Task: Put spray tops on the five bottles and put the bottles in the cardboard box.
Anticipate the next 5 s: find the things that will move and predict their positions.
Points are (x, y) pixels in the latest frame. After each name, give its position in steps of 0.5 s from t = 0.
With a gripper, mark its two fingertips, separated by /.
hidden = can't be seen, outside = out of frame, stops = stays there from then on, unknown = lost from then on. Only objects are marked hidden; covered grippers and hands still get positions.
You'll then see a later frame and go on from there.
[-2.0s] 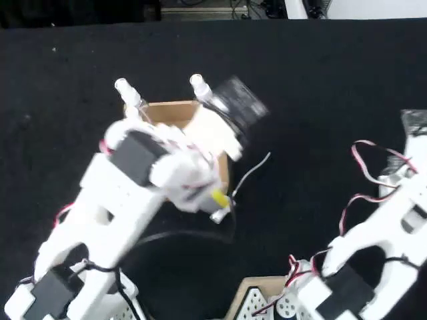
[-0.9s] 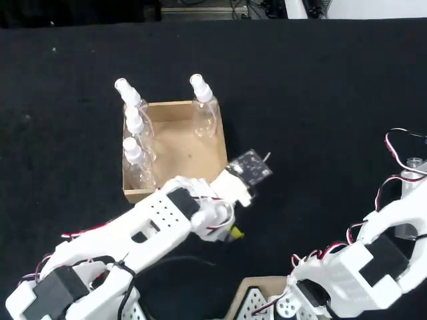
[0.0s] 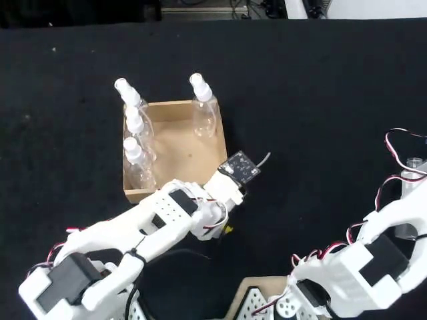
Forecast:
white spray top with tube: (235, 194) (235, 195) (236, 196) (240, 200) (242, 158) (203, 101) (112, 128) (41, 158) (52, 186) (53, 193) (54, 199)
clear plastic bottle: (410, 199) (410, 199) (410, 199) (410, 199) (410, 199) (392, 198) (348, 195) (311, 194) (304, 201) (302, 204) (300, 204)
left gripper: (232, 229)/(214, 213) (236, 231)/(216, 213) (239, 232)/(217, 214) (227, 226)/(219, 216) (226, 186)/(218, 177) (192, 133)/(182, 125) (114, 156)/(100, 152) (54, 182)/(37, 181) (63, 216)/(42, 209) (54, 231)/(34, 216) (30, 218)/(23, 205)
right gripper: (400, 190)/(424, 194) (400, 190)/(424, 194) (400, 190)/(424, 194) (400, 190)/(424, 194) (400, 190)/(424, 194) (382, 189)/(407, 193) (337, 187)/(362, 189) (300, 187)/(324, 189) (292, 195)/(317, 197) (290, 198)/(315, 200) (289, 198)/(314, 200)

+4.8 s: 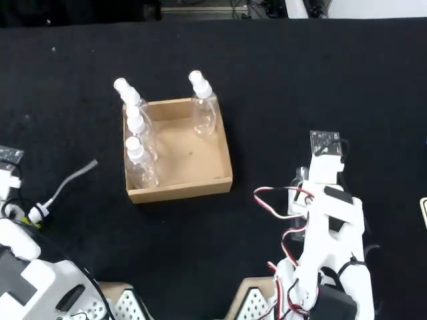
white spray top with tube: (55, 195) (53, 203) (53, 201) (53, 201) (53, 201) hidden hidden hidden hidden hidden hidden
left gripper: (39, 225)/(28, 212) (20, 206)/(15, 193) (16, 186)/(5, 176) (33, 188)/(19, 188) (49, 189)/(33, 200) (50, 194)/(32, 202) (51, 200)/(31, 204) (51, 204)/(31, 205) (49, 206)/(31, 204) (47, 207)/(32, 204) (45, 207)/(32, 203)

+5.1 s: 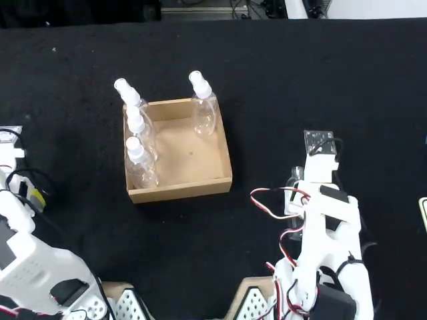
white spray top with tube: hidden hidden hidden (19, 110) (76, 69) (153, 43) (188, 38) (217, 47) (278, 58) (339, 68) (373, 83)
clear plastic bottle: (298, 203) (300, 199) (320, 148) (261, 127) (224, 132) (222, 134) (221, 135) (238, 132) (283, 123) (327, 114) (353, 118)
left gripper: (45, 207)/(32, 203) (45, 204)/(33, 201) (29, 180)/(17, 178) (14, 90)/(7, 93) (66, 17)/(52, 22) (151, 5)/(136, 6) (191, 0)/(176, 0) (183, 10)/(163, 11) (146, 36)/(116, 39) (109, 62)/(69, 66) (74, 99)/(39, 113)
right gripper: (287, 197)/(312, 199) (288, 191)/(313, 193) (308, 135)/(334, 138) (242, 120)/(277, 114) (201, 128)/(239, 113) (199, 130)/(236, 115) (198, 131)/(235, 116) (216, 125)/(254, 114) (262, 112)/(302, 108) (308, 99)/(349, 103) (338, 103)/(375, 112)

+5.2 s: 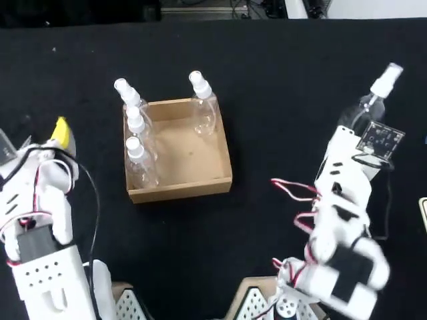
white spray top with tube: (380, 90) (401, 104) (411, 111) (411, 112) (414, 117) (418, 125) (416, 120) (416, 121) hidden hidden hidden
clear plastic bottle: (360, 123) (381, 133) (391, 137) (392, 137) (393, 139) stops
left gripper: (61, 117)/(31, 136) (51, 131)/(25, 153) (47, 137)/(22, 160) stops
right gripper: (346, 109)/(380, 119) (369, 117)/(399, 132) (380, 120)/(409, 139) (382, 120)/(410, 139) (384, 120)/(415, 144) (389, 120)/(424, 151) (401, 109)/(426, 143) (411, 101)/(426, 137) (420, 94)/(426, 130) (425, 93)/(426, 127) (417, 103)/(426, 132)

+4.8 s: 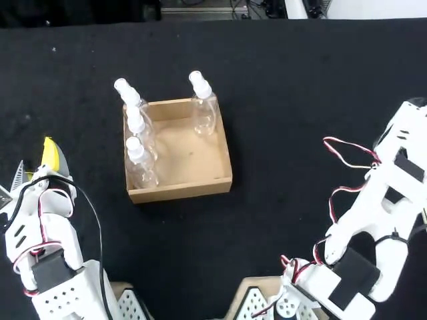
white spray top with tube: hidden (415, 119) (410, 123) hidden hidden hidden hidden hidden hidden (406, 110) (383, 97)
clear plastic bottle: (395, 140) (394, 140) hidden hidden hidden hidden hidden hidden hidden (385, 133) (363, 124)
right gripper: (423, 99)/(426, 130) (408, 109)/(426, 135) (397, 115)/(419, 137) (393, 118)/(410, 136) (392, 118)/(409, 136) (391, 119)/(409, 137) (392, 118)/(410, 135) (395, 113)/(413, 132) (391, 115)/(411, 133) (383, 110)/(407, 128) (355, 101)/(384, 116)

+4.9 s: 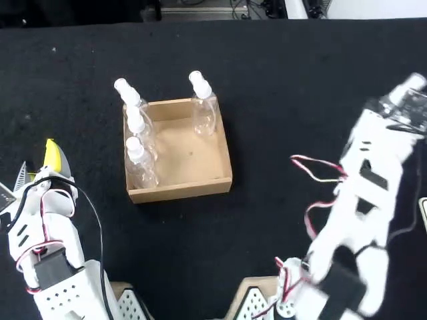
white spray top with tube: (400, 97) (312, 97) (223, 97) (208, 109) (199, 115) (197, 121) (196, 123) (194, 121) (193, 123) stops
clear plastic bottle: (378, 124) (300, 126) (222, 129) (206, 134) (199, 137) (198, 143) stops
right gripper: (372, 100)/(400, 117) (287, 106)/(319, 112) (203, 112)/(237, 107) (187, 119)/(220, 107) (180, 124)/(209, 111) (179, 133)/(206, 120) (180, 137)/(206, 125) (178, 135)/(205, 121) stops

